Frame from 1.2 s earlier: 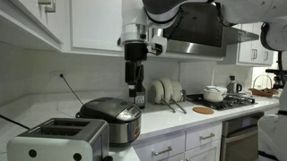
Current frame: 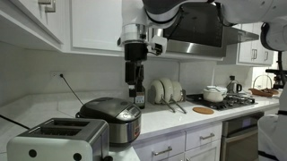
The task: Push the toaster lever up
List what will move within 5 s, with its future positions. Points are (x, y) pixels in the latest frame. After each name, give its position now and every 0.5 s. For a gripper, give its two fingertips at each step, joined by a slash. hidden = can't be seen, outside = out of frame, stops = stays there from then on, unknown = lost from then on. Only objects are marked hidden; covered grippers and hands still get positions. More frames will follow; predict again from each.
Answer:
gripper: (138, 92)/(132, 97) (138, 95)/(133, 100) (140, 108)/(135, 114) (152, 119)/(151, 124) (154, 131)/(154, 142) (148, 146)/outside (140, 158)/outside outside outside outside outside

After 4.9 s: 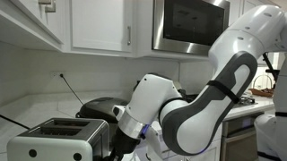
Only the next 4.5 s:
black toaster lever: (108, 159) (107, 158) (107, 157) (107, 154) (107, 149) (108, 143) (108, 140) stops
gripper: outside outside outside outside outside outside (155, 141)/(155, 142) (152, 122)/(152, 122) (152, 118)/(151, 120) (149, 116)/(146, 120)

